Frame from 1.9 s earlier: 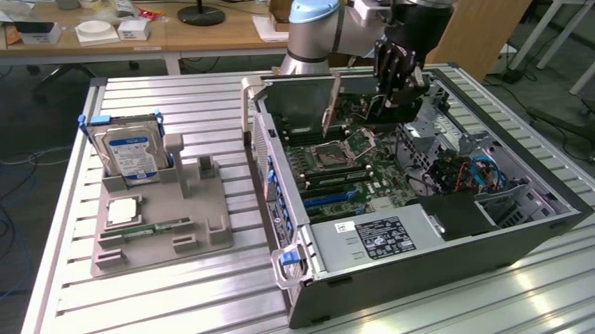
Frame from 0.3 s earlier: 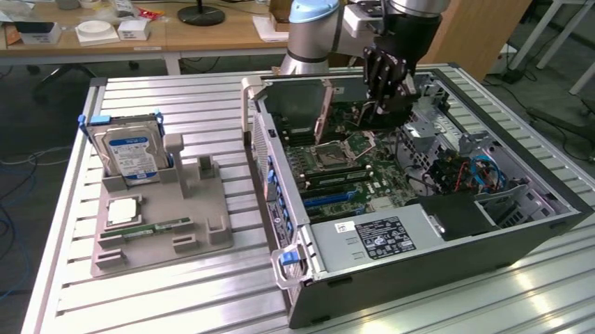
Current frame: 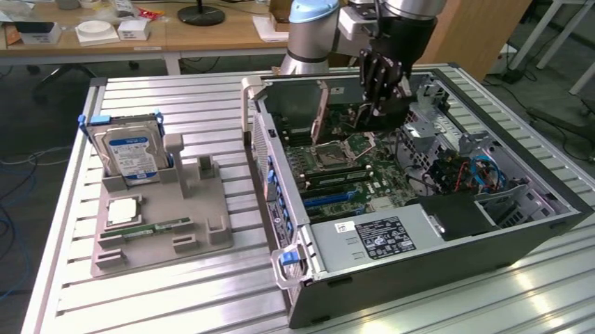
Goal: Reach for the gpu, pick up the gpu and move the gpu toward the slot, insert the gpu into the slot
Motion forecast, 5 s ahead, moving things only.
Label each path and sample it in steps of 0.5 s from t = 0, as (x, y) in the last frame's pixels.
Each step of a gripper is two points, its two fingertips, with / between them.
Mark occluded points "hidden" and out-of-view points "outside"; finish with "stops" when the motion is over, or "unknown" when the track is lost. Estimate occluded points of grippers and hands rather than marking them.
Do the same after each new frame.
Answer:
graphics card: (363, 112) (361, 116) (356, 121) (353, 125) (352, 128) (351, 131) (351, 135) (350, 139) (348, 141) (344, 145) (345, 150)
gripper: (366, 118)/(370, 125) (367, 122)/(371, 129) (360, 127)/(365, 134) (356, 131)/(360, 138) (354, 133)/(358, 140) (355, 135)/(359, 142) (355, 139)/(359, 146) (355, 143)/(359, 150) (353, 146)/(357, 153) (347, 149)/(350, 156) (348, 154)/(352, 162)

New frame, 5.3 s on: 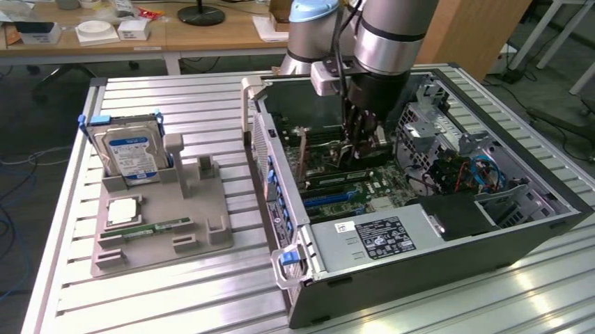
graphics card: (346, 154) (344, 157) (343, 161) (341, 163) (340, 166) (340, 166) (338, 168) (337, 171) (337, 175) stops
gripper: (350, 157)/(353, 165) (350, 161)/(353, 168) (346, 164)/(349, 171) (345, 167)/(348, 175) (344, 168)/(348, 175) (344, 168)/(348, 176) (341, 170)/(344, 177) (340, 173)/(344, 180) (340, 176)/(343, 184) stops

